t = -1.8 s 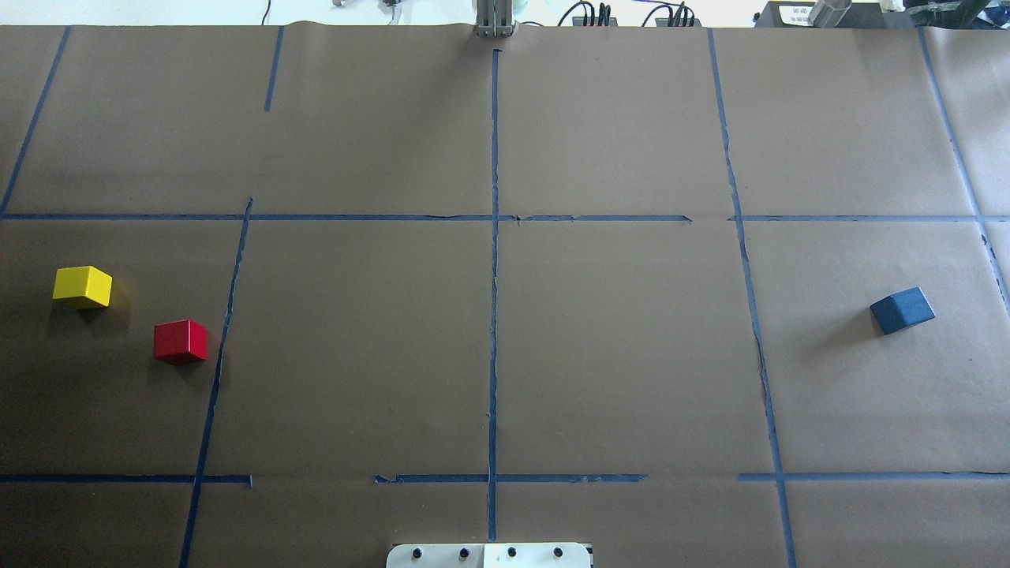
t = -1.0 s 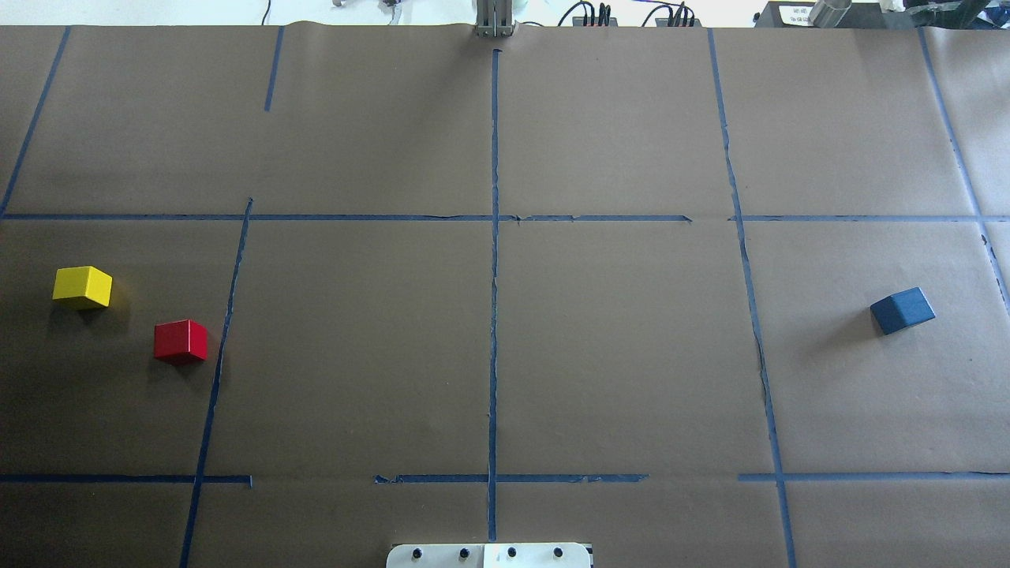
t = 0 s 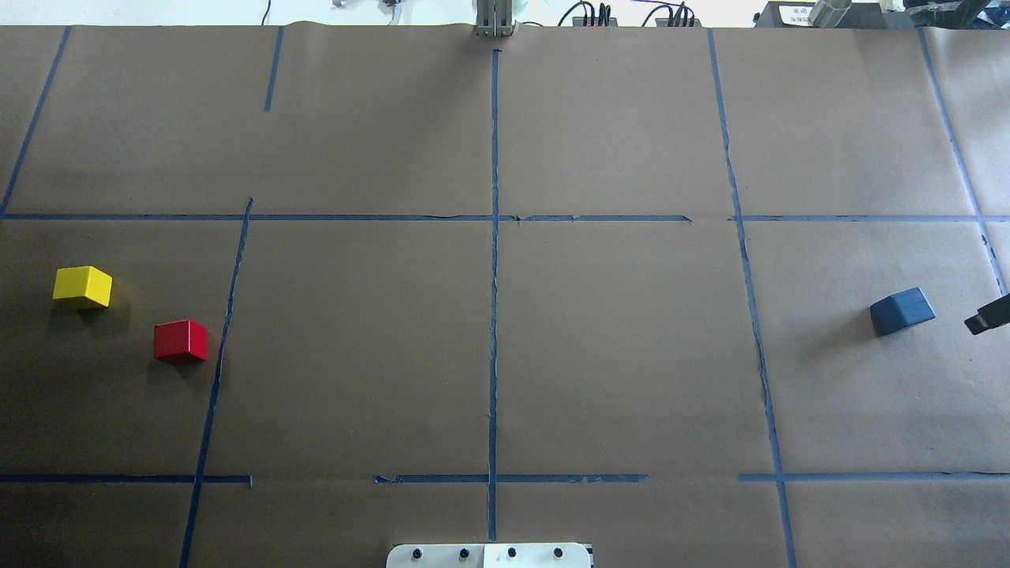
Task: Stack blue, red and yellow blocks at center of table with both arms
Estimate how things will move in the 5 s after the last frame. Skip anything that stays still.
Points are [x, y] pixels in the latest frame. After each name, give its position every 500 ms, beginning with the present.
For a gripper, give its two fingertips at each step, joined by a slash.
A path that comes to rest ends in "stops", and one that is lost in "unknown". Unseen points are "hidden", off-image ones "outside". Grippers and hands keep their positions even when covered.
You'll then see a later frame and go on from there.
blue block: [903, 311] [903, 311] [903, 311] [900, 312] [859, 302] [755, 291] [602, 292] [544, 300] [486, 309] stops
robot's right gripper: [981, 328]/outside [919, 320]/[968, 302] [889, 314]/[939, 298] [880, 320]/[921, 306] [853, 304]/[880, 294] [668, 288]/[698, 285] [506, 298]/[542, 302] [462, 302]/[496, 307] [474, 306]/[507, 310] [481, 309]/[514, 313] [473, 307]/[518, 311]

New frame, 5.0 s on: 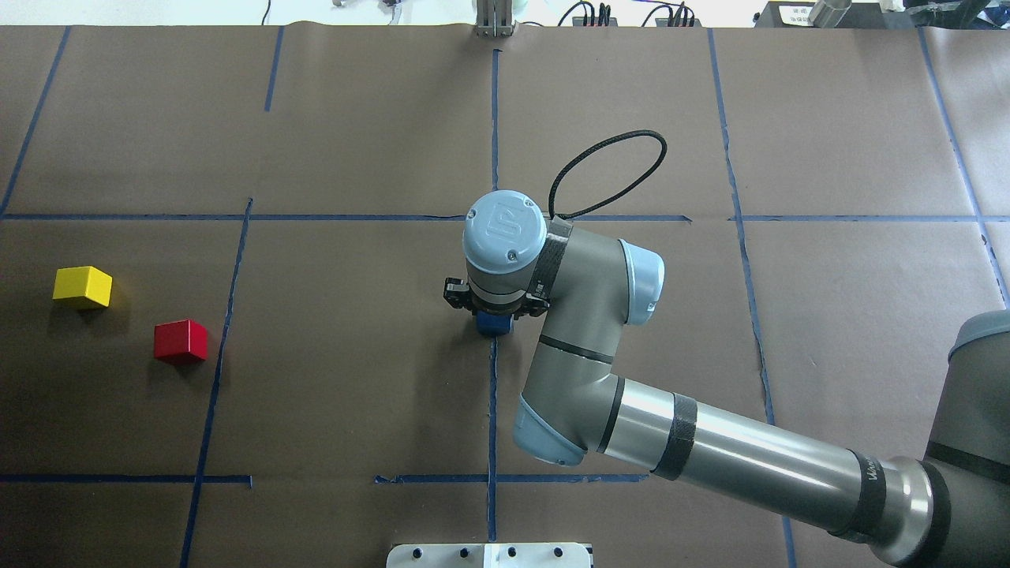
red block: [180, 341] [180, 341] [180, 341] [180, 341] [180, 341] [182, 342] [236, 330] [353, 317] [431, 305] [478, 290] [484, 293]
robot's left gripper: outside outside [69, 303]/[128, 302] [140, 335]/[199, 319] [149, 351]/[208, 336] [156, 355]/[206, 343] [202, 349]/[237, 343] [338, 327]/[374, 325] [434, 308]/[470, 307] [460, 299]/[497, 299] [469, 303]/[505, 303]
robot's right gripper: [473, 307]/[518, 311] [466, 283]/[527, 287] [537, 255]/[600, 263] [574, 249]/[638, 259] [580, 250]/[643, 261] [579, 248]/[643, 259] [587, 235]/[651, 247] [654, 207]/[717, 220] [738, 206]/[801, 212] [751, 206]/[814, 212] [751, 206]/[814, 211]

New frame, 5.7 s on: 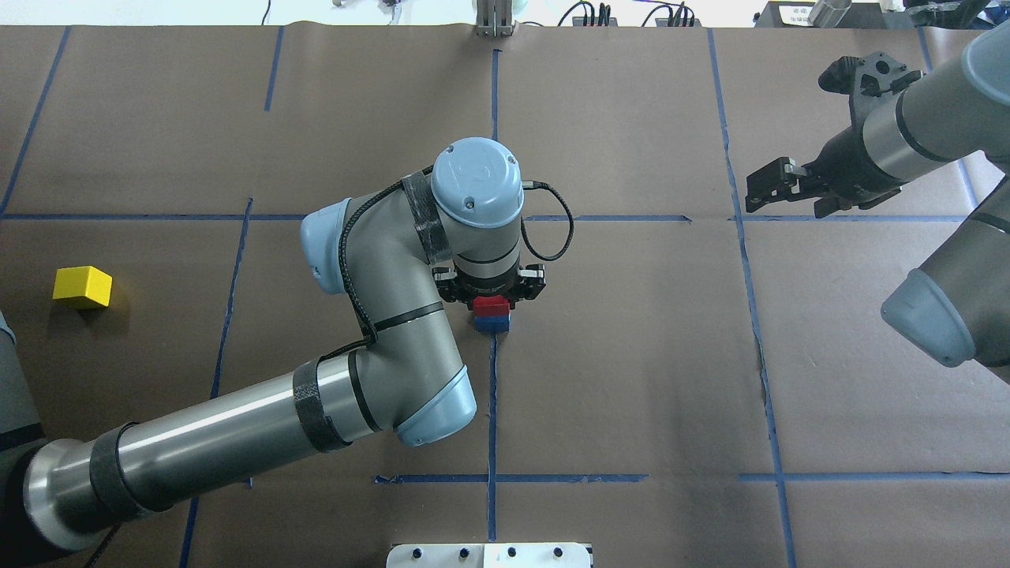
robot's left gripper: [474, 307]/[510, 306] [472, 307]/[512, 306] [462, 301]/[525, 299] [362, 276]/[429, 277] [151, 251]/[217, 264] [15, 271]/[77, 280] [13, 282]/[75, 281] [22, 280]/[84, 273] [28, 279]/[89, 271] [33, 278]/[93, 271] [41, 283]/[100, 277]

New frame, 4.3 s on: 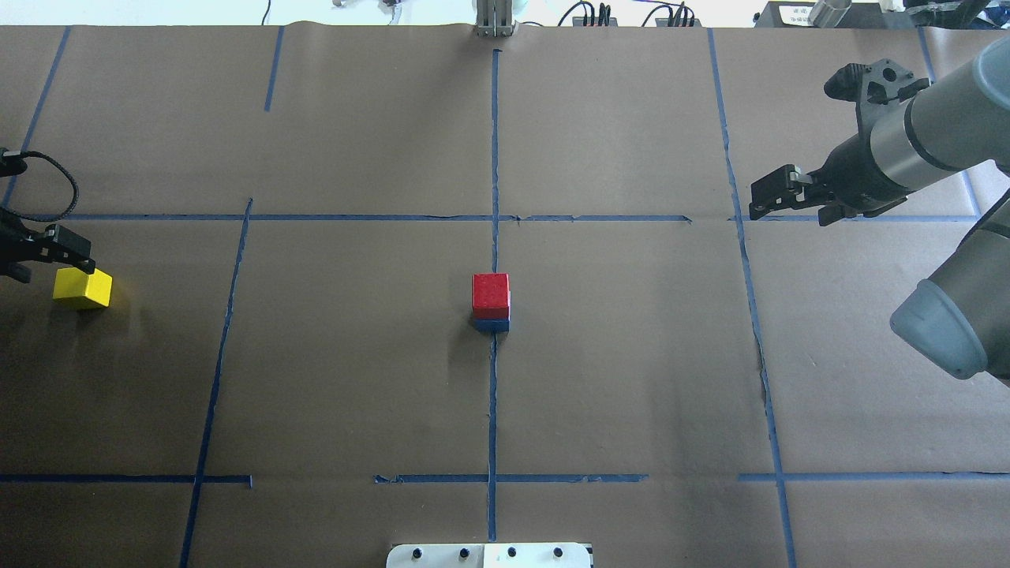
yellow block: [82, 287] [82, 287] [82, 287] [174, 285] [311, 282] [439, 287] [491, 286] stops
robot's left gripper: [32, 278]/[92, 270] [37, 281]/[97, 274] [49, 290]/[106, 285] [90, 281]/[124, 278] [252, 264]/[288, 261] [434, 300]/[474, 299] [478, 289]/[517, 288] [472, 291]/[511, 290] [472, 289]/[511, 288] [474, 289]/[513, 287] [466, 281]/[534, 277]

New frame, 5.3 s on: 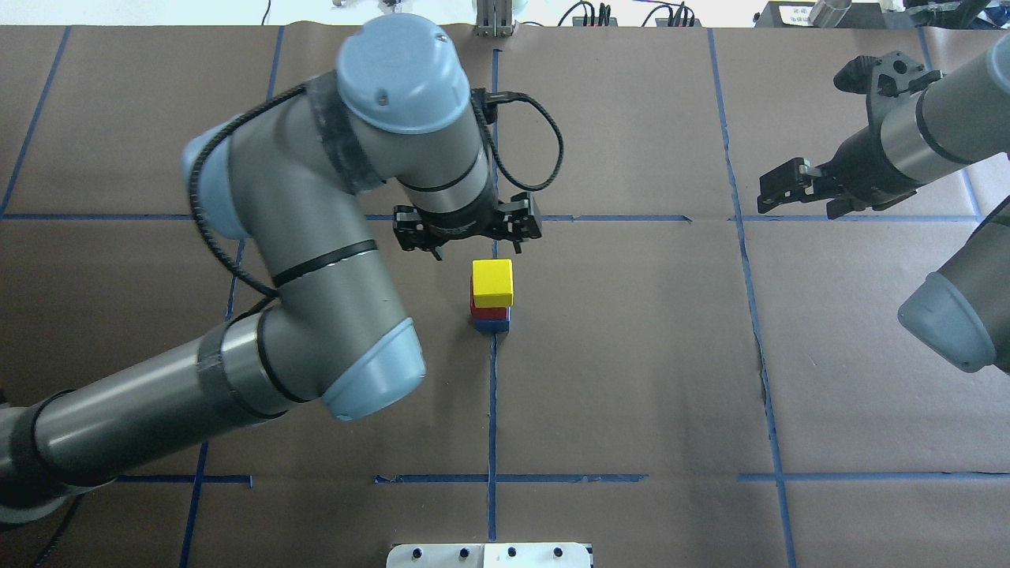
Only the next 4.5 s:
robot's left gripper: [447, 259]/[518, 253] [302, 241]/[372, 247] [87, 198]/[151, 222] outside outside outside outside outside outside outside
robot's right gripper: [762, 208]/[826, 213] [857, 187]/[922, 187] [1006, 211]/outside outside outside outside outside outside outside outside

